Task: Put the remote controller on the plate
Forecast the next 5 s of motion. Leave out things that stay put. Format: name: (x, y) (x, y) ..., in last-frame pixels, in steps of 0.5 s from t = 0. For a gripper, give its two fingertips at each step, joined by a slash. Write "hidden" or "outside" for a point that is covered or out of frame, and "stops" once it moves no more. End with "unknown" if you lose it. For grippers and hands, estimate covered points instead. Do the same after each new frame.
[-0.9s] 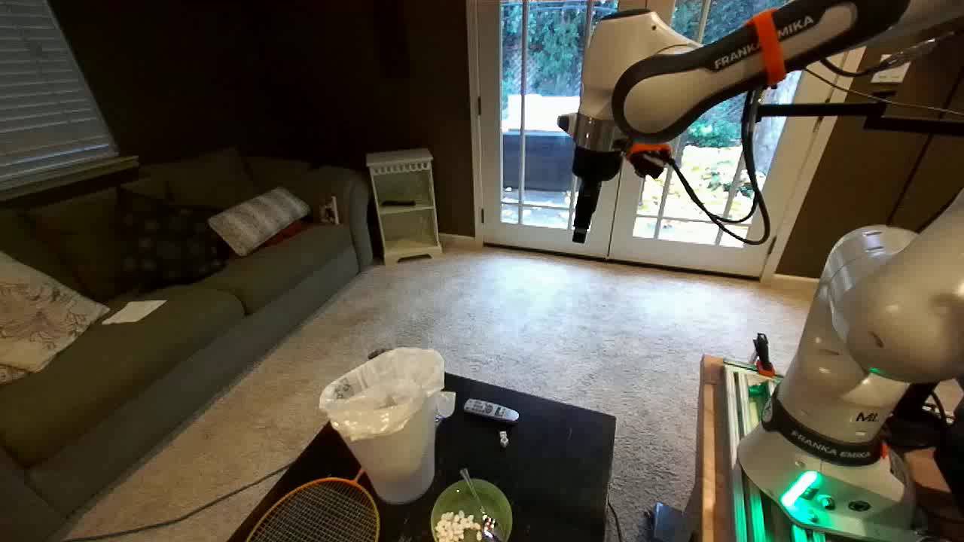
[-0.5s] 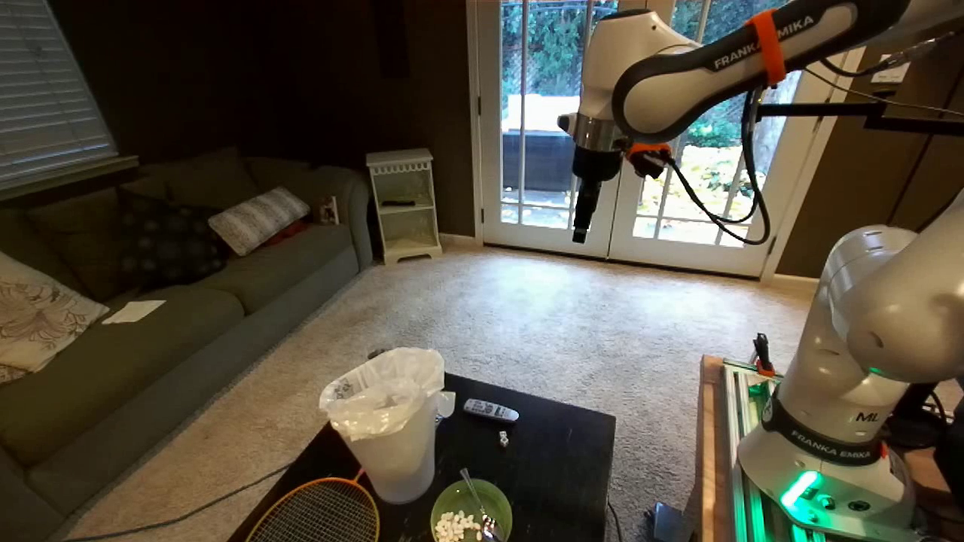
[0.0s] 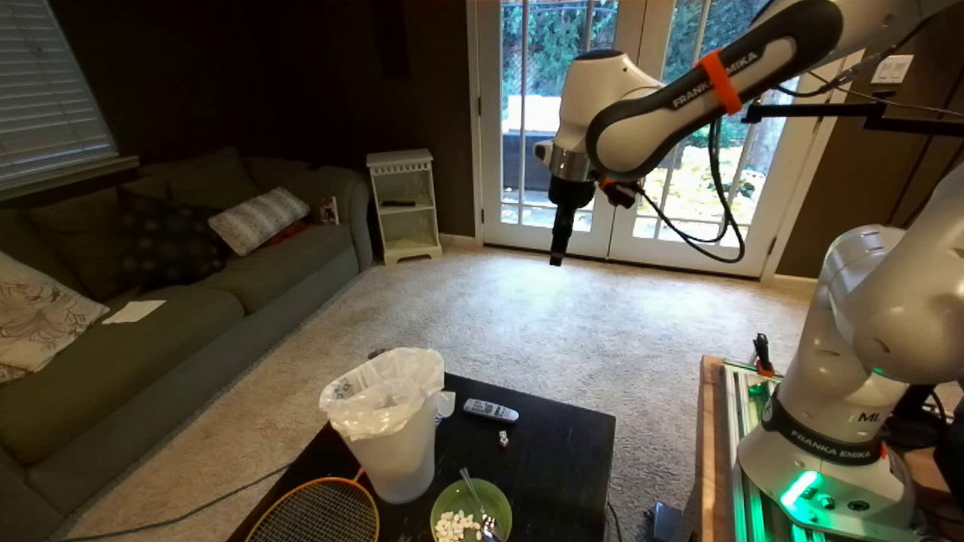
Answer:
gripper: (560, 238)/(555, 263) (533, 300)/(532, 325) (533, 302)/(532, 327) (526, 355)/(529, 379) (521, 380)/(524, 403) (514, 382)/(509, 406) (504, 387)/(496, 409) (507, 387)/(499, 409) (502, 396)/(495, 419) (500, 403)/(496, 416) (493, 410)/(490, 422)

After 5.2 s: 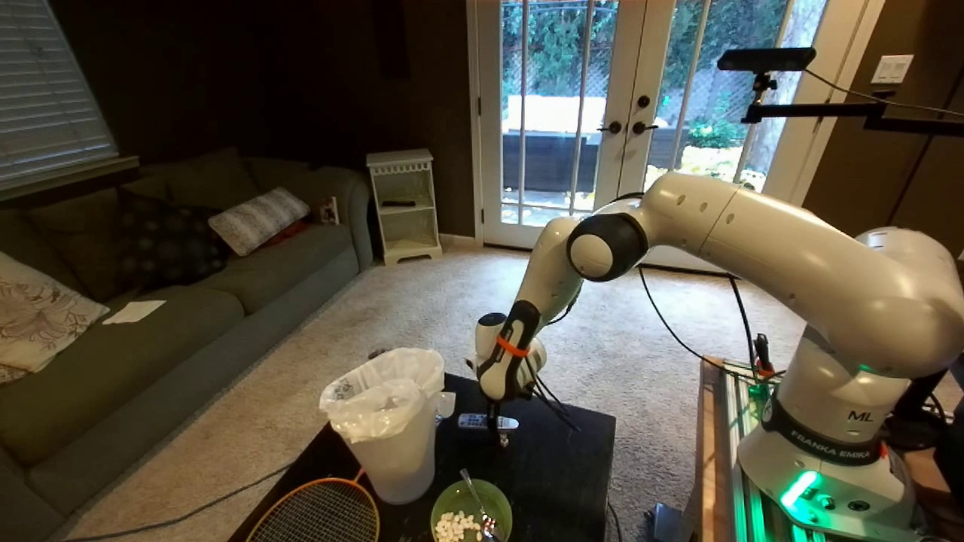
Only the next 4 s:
silver remote control: (488, 423) (496, 466) (491, 493) (478, 511) (472, 520) (474, 524) (476, 529) stops
gripper: (496, 416)/(495, 429) (500, 460)/(504, 476) (508, 473)/(514, 490) (491, 492)/(499, 511) (478, 508)/(489, 527) (478, 512)/(490, 529) (478, 520)/(494, 540) (475, 504)/(499, 534) (484, 472)/(505, 508)

